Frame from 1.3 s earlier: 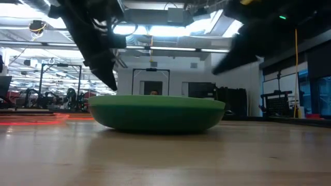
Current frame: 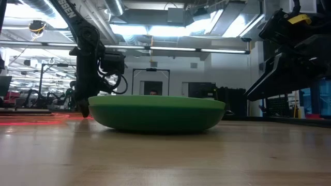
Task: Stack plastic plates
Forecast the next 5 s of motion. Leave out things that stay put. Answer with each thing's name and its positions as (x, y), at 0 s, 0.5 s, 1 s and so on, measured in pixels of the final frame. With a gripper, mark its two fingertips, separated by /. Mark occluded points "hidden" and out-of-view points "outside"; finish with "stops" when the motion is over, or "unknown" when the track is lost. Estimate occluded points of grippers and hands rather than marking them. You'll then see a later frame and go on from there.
translucent orange plate: (84, 116) (112, 104) (140, 92) (168, 81) hidden hidden hidden hidden hidden hidden hidden
translucent orange plate: (28, 119) (28, 119) (28, 119) (28, 119) (28, 119) (28, 119) (28, 119) (28, 119) (28, 119) (40, 111) (91, 83)
robot's left gripper: (85, 117)/(85, 117) (115, 98)/(115, 98) (158, 51)/(158, 51) (163, 68)/(163, 68) (135, 87)/(133, 88) (71, 86)/(68, 90) (33, 94)/(30, 99) (20, 116)/(16, 122) (20, 121)/(18, 124) (30, 112)/(30, 112) (80, 66)/(79, 66)
robot's right gripper: (247, 95)/(245, 95) (253, 100)/(249, 100) (292, 88)/(278, 91) (327, 81)/(303, 86) (325, 81)/(301, 86) (324, 81)/(301, 86) (327, 86)/(303, 89) (322, 90)/(301, 93) stops

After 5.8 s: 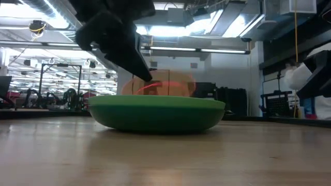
translucent pink plate: hidden hidden hidden hidden hidden hidden hidden (35, 75) (78, 83) (122, 91) (157, 97)
robot's left gripper: (150, 80)/(150, 80) (119, 78)/(114, 76) (3, 54)/outside outside outside outside outside (40, 42)/(40, 42) (144, 50)/(144, 50) (141, 90)/(141, 90) (142, 86)/(141, 87)
robot's right gripper: (320, 89)/(300, 93) (320, 90)/(300, 93) (314, 89)/(296, 91) (313, 89)/(295, 90) (313, 92)/(295, 92) (313, 92)/(295, 92) (312, 91)/(294, 91) (312, 91)/(294, 92) (313, 92)/(295, 92) (313, 92)/(295, 92) (315, 84)/(296, 86)

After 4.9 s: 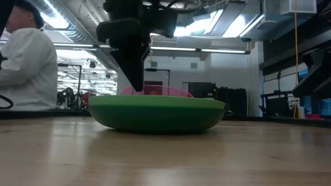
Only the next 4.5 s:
robot's left gripper: (140, 90)/(139, 91) (146, 52)/(144, 51) (127, 46)/(125, 44) (107, 52)/(107, 52) (94, 55)/(94, 55) (89, 48)/(89, 48) (86, 44)/(86, 44) stops
robot's right gripper: (313, 91)/(295, 91) (287, 55)/(275, 61) (236, 55)/(231, 59) (234, 56)/(231, 60) (245, 60)/(244, 61) (257, 50)/(257, 50) (262, 50)/(262, 51) stops

